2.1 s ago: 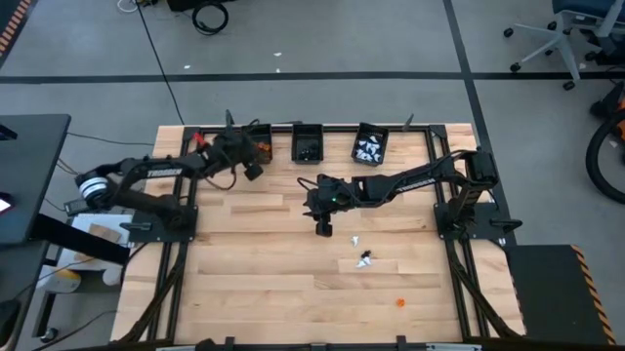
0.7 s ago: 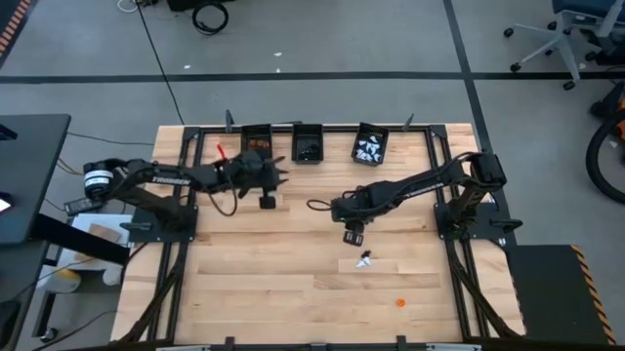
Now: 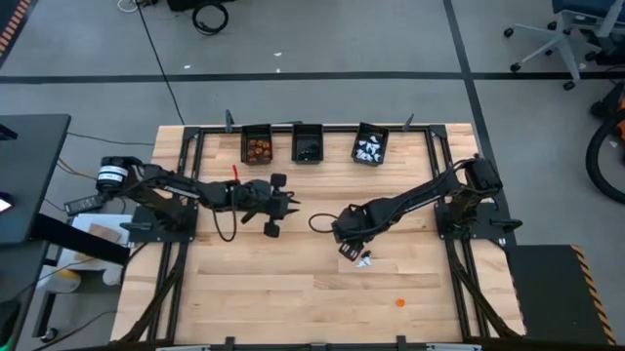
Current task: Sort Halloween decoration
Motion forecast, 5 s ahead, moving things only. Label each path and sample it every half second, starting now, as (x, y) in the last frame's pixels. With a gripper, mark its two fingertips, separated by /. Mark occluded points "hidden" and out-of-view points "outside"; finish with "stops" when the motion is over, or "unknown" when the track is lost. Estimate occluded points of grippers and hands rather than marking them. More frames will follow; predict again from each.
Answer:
robot's left gripper: (299, 204)/(299, 209) (300, 203)/(300, 208) (300, 203)/(299, 208) (299, 204)/(298, 208) (298, 212)/(298, 217) (297, 221)/(297, 225) (297, 224)/(296, 229) (296, 224)/(296, 228) (297, 223)/(296, 228) (299, 222)/(298, 227) (300, 217)/(299, 221)
robot's right gripper: (352, 243)/(359, 233) (351, 246)/(358, 237) (354, 243)/(357, 239) (355, 236)/(357, 233) (356, 197)/(358, 193) (366, 153)/(368, 150) (368, 149)/(371, 146) (364, 149)/(370, 143) (348, 190)/(350, 181) (351, 252)/(349, 240) (359, 267)/(355, 257)

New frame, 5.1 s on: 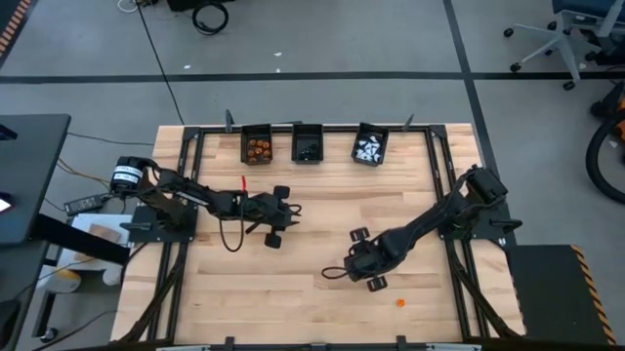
robot's left gripper: (300, 217)/(299, 221) (300, 217)/(299, 221) (300, 217)/(299, 221) (299, 237)/(297, 242) stops
robot's right gripper: (360, 268)/(356, 257) (363, 268)/(360, 259) (361, 265)/(360, 262) (361, 265)/(360, 262) (356, 278)/(357, 265) (353, 278)/(355, 267) (345, 277)/(346, 267) (347, 274)/(347, 269) (344, 265)/(343, 260) (340, 235)/(339, 230) (348, 192)/(348, 187)

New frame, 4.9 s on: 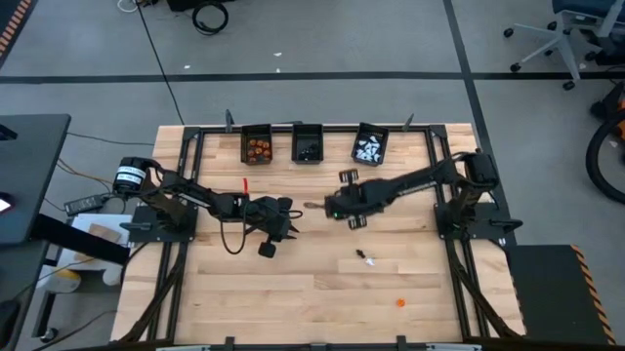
robot's right gripper: (346, 198)/(345, 194) (358, 168)/(357, 164) (367, 151)/(368, 147) (369, 153)/(371, 147) (340, 181)/(342, 175) (353, 241)/(356, 234) (369, 280)/(370, 272) (394, 306)/(395, 294) (402, 308)/(402, 295) (402, 312)/(401, 295) (399, 307)/(399, 294)

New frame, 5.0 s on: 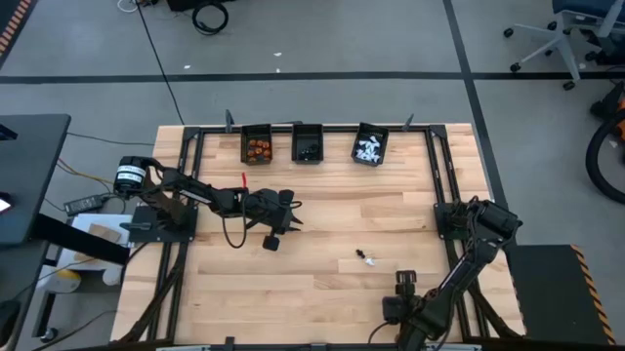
robot's left gripper: (302, 225)/(301, 230) (301, 226)/(300, 230) (301, 226)/(300, 230) (301, 226)/(299, 230) (297, 226)/(295, 230) (288, 227)/(287, 231) (273, 224)/(273, 229) (272, 233)/(272, 238) (261, 226)/(261, 231) (255, 225)/(256, 230) (254, 227)/(255, 231)
robot's right gripper: (399, 306)/(398, 294) (401, 304)/(400, 294) (406, 299)/(405, 292) (408, 281)/(406, 275) (381, 259)/(379, 253) (350, 227)/(347, 222) (317, 202)/(314, 197) (291, 180)/(289, 174) (261, 162)/(259, 156) (246, 151)/(248, 145) (250, 146)/(253, 141)

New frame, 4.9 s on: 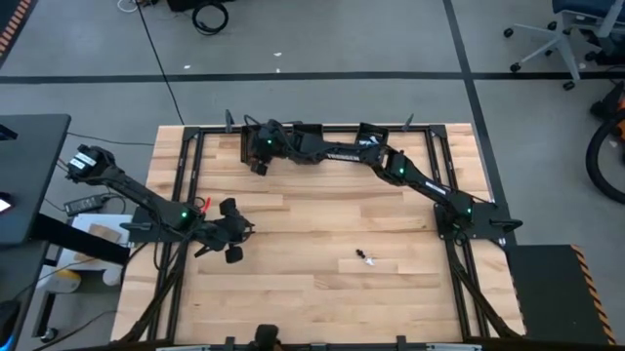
robot's right gripper: (250, 148)/(252, 142) (251, 143)/(254, 138) (252, 150)/(256, 143) (254, 164)/(256, 154) (292, 202)/(292, 193) (324, 239)/(323, 228) (356, 252)/(357, 240) (365, 258)/(370, 248) (359, 260)/(363, 251) (361, 258)/(362, 254) (347, 242)/(348, 240)

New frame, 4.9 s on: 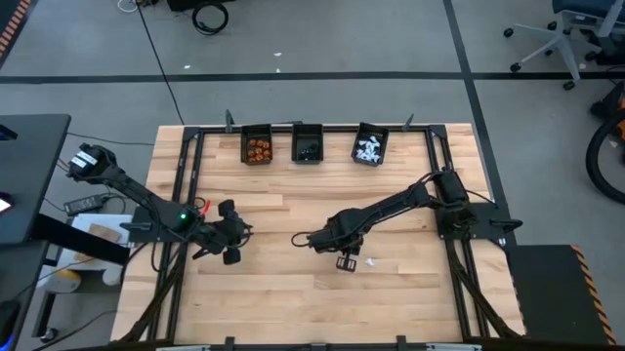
robot's left gripper: (252, 229)/(253, 233) (252, 229)/(253, 233) (253, 229)/(253, 233) (253, 228)/(254, 232) (255, 222)/(255, 226) (261, 224)/(262, 229) (266, 224)/(266, 229) (266, 219)/(267, 224) stops
robot's right gripper: (353, 247)/(354, 244) (321, 214)/(321, 212) (300, 172)/(301, 170) (304, 153)/(306, 151) (306, 152)/(310, 146) (321, 199)/(322, 192) (362, 250)/(361, 242) (366, 265)/(370, 250) stops

